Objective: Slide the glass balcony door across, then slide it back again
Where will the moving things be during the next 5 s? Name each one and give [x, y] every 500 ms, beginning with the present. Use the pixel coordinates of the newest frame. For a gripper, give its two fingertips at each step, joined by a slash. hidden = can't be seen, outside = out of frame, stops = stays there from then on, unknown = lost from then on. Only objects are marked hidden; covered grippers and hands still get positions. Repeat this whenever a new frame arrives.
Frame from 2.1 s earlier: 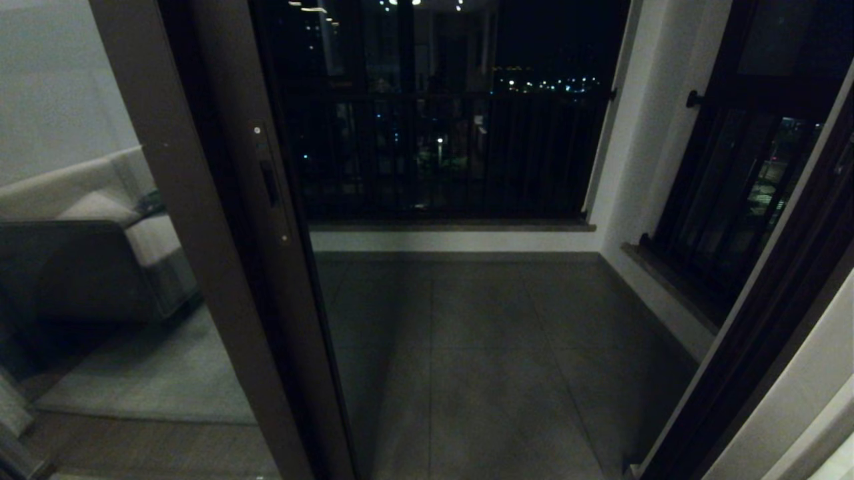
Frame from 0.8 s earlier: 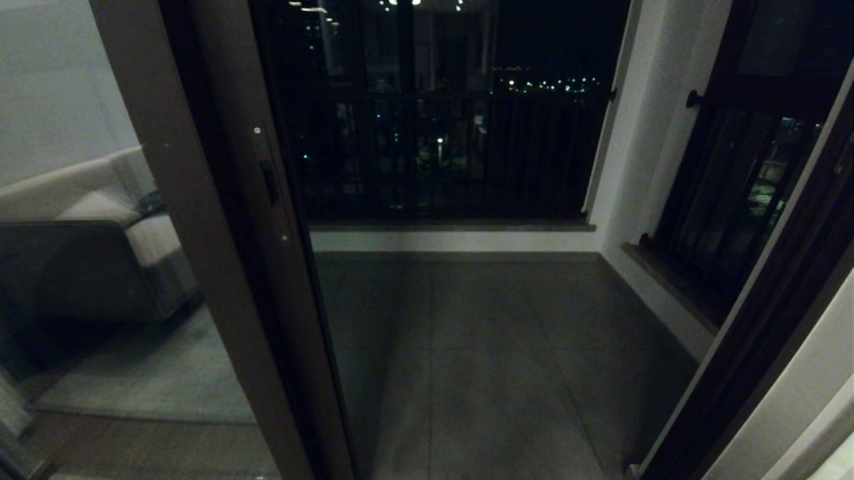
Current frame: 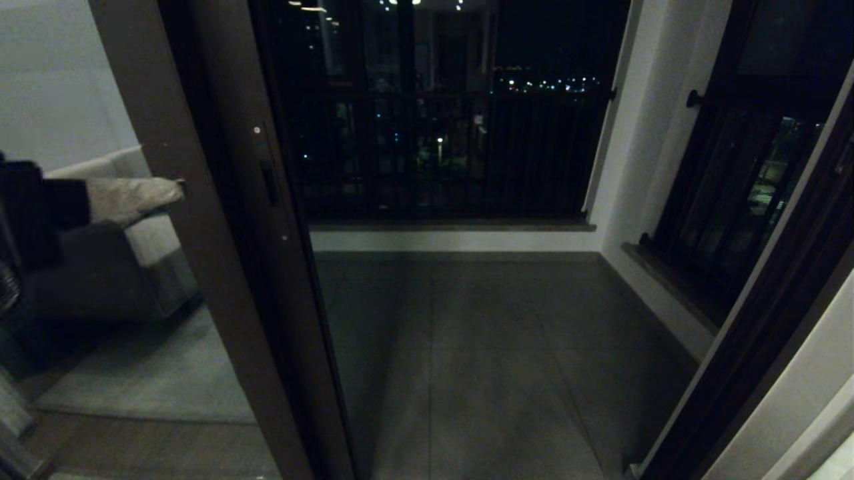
robot's left gripper: [190, 166]/[192, 166] [291, 146]/[293, 146] [297, 154]/[312, 152] [273, 161]/[315, 159] [266, 164]/[317, 164] [275, 168]/[328, 169] [280, 168]/[333, 169] [271, 162]/[326, 163] [265, 157]/[322, 157] [272, 168]/[328, 169] [280, 171]/[334, 171]

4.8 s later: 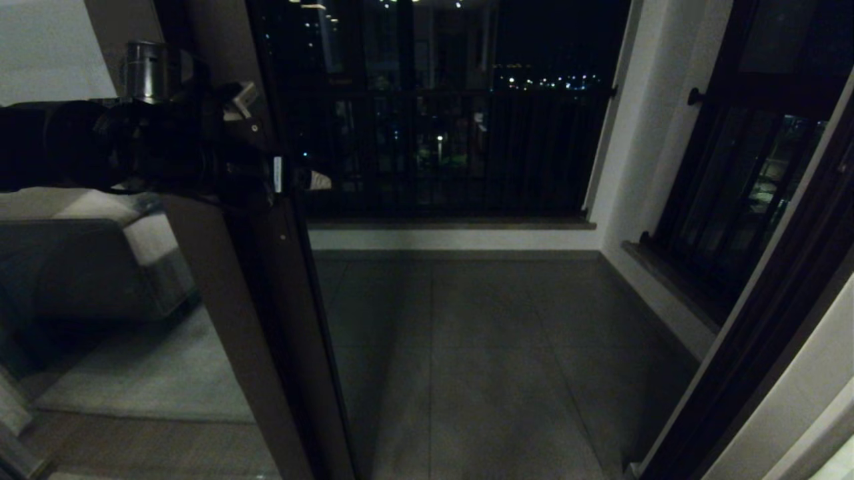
sliding glass door: [254, 233] [255, 233] [257, 233] [260, 233] [270, 233] [280, 233] [290, 233] [296, 233] [299, 233] [303, 233] [310, 233]
robot's left gripper: [277, 171]/[331, 172] [288, 170]/[341, 171] [302, 167]/[355, 169] [313, 167]/[367, 170] [324, 166]/[377, 170] [350, 168]/[406, 174] [364, 163]/[422, 171] [380, 165]/[439, 174] [391, 166]/[451, 175] [403, 166]/[464, 177] [411, 161]/[474, 172]

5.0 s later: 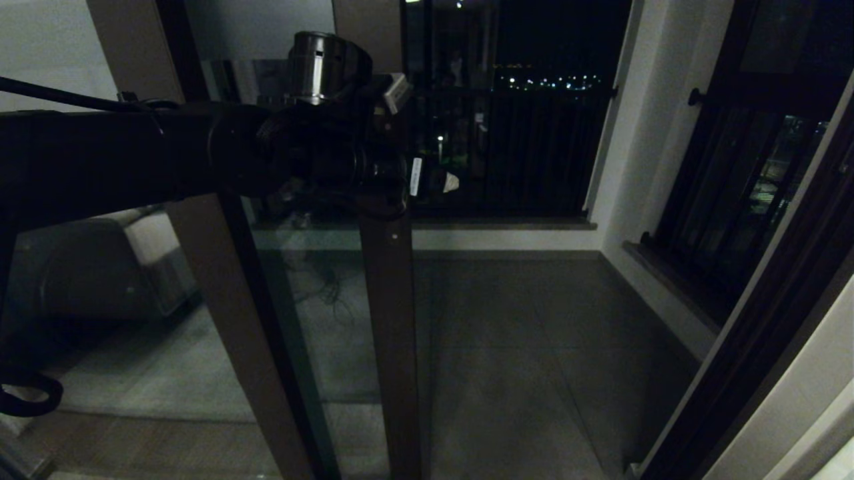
sliding glass door: [310, 233] [315, 233] [321, 233] [326, 233] [331, 233] [337, 233] stops
robot's left gripper: [411, 161]/[474, 172] [423, 158]/[487, 169] [434, 158]/[499, 170] [448, 162]/[514, 176] [465, 163]/[534, 179] [485, 158]/[561, 175] [478, 136]/[566, 153] [378, 104]/[471, 115] [135, 137]/[179, 142] outside outside

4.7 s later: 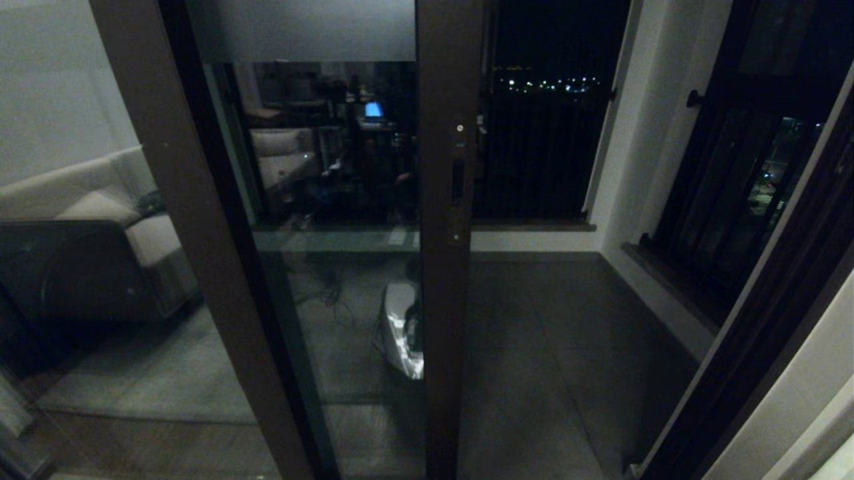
robot's right gripper: outside outside outside outside outside outside outside outside outside [777, 231]/[779, 231] [574, 125]/[576, 125]

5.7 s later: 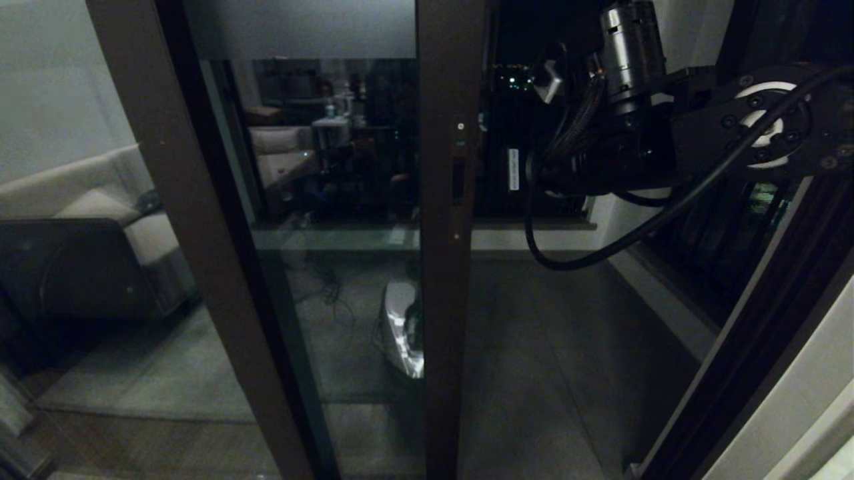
robot's right gripper: [483, 168]/[485, 168] [448, 174]/[451, 174] [446, 174]/[449, 174] [471, 168]/[473, 168] [474, 164]/[476, 164] [477, 169]/[480, 169] [475, 168]/[477, 168] [473, 170]/[475, 170] [484, 169]/[486, 169] [494, 168]/[496, 168] [505, 163]/[507, 163]

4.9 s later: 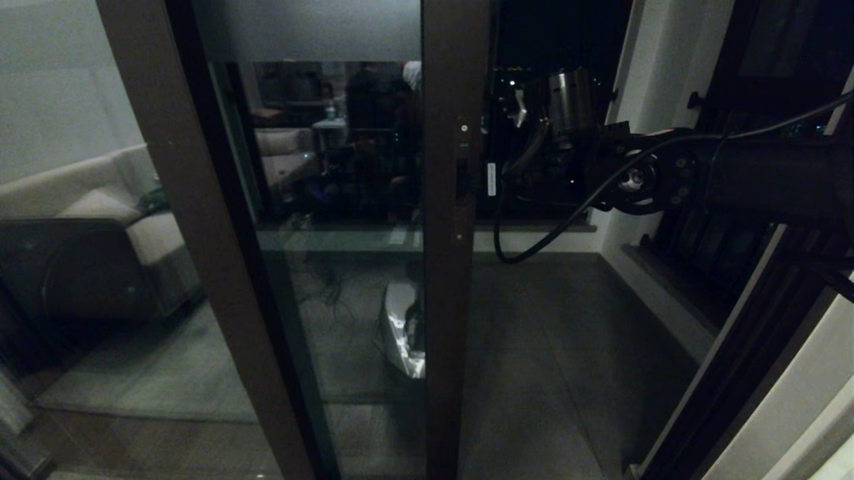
sliding glass door: [342, 233] [345, 233] [350, 233] [359, 233] [373, 233] [384, 233] [392, 233] [400, 233] [408, 233] [415, 233] [422, 233]
robot's right gripper: [504, 164]/[506, 164] [513, 160]/[515, 160] [525, 157]/[527, 157] [544, 165]/[545, 165] [564, 173]/[566, 173] [595, 166]/[597, 166] [615, 170]/[617, 170] [638, 168]/[640, 169] [662, 166]/[665, 167] [685, 177]/[687, 177] [704, 176]/[707, 176]

